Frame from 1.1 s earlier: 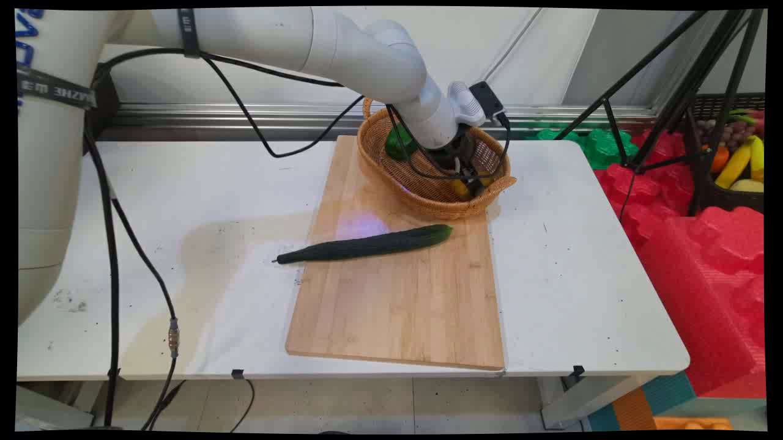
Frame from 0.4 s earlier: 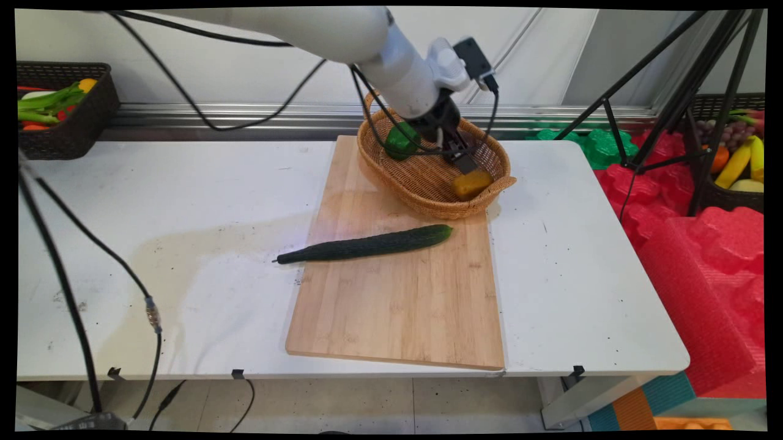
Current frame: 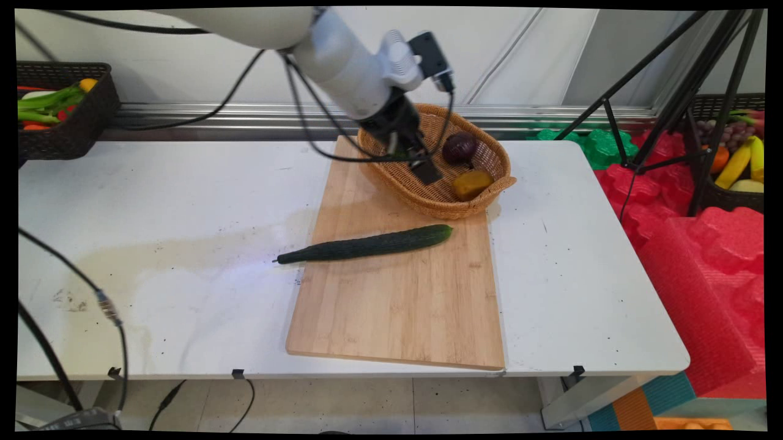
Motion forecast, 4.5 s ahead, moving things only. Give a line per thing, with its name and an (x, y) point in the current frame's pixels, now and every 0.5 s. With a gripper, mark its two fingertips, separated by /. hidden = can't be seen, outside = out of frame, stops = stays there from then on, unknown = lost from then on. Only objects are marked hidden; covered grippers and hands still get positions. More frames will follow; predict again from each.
long dark green cucumber: (366, 246) (366, 246) (366, 246) (366, 246) (365, 246) (362, 247) (361, 245) (381, 203) (395, 152) (398, 131)
black robot gripper: (431, 182)/(429, 163) (381, 214)/(392, 203) (357, 236)/(371, 229) (365, 253)/(366, 236) (371, 265)/(365, 237) (368, 262)/(362, 238) (366, 256)/(361, 237) (386, 214)/(376, 197) (403, 159)/(392, 145) (407, 136)/(395, 122)

